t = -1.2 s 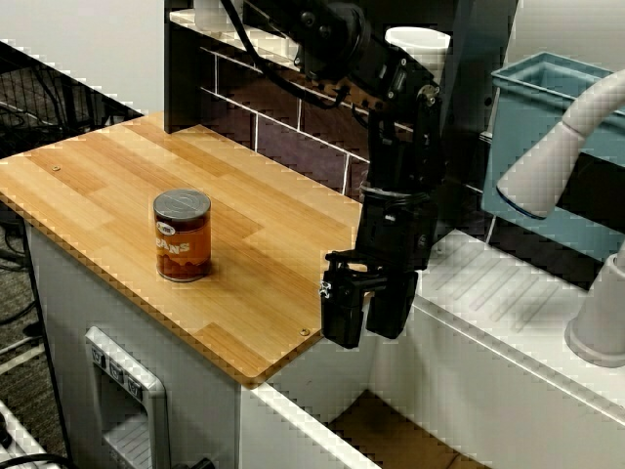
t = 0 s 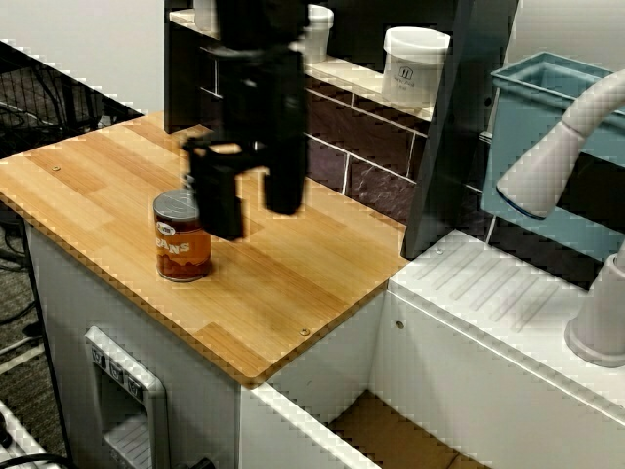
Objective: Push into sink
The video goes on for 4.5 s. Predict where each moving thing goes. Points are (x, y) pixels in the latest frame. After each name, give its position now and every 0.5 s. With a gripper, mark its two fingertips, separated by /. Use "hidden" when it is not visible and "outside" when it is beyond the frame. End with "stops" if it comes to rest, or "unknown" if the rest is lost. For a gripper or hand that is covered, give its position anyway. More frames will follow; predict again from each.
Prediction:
orange can of beans: (183, 235) (183, 235) (183, 235) (184, 236) (191, 239) (198, 242) (238, 256) (312, 279) (366, 364) (418, 449)
black robot gripper: (224, 235)/(284, 211) (152, 157)/(194, 125) (89, 119)/(132, 92) (86, 155)/(126, 131) (113, 184)/(153, 161) (141, 213)/(181, 191) (193, 252)/(233, 230) (266, 300)/(306, 278) (288, 317)/(328, 295) (308, 328)/(347, 307)

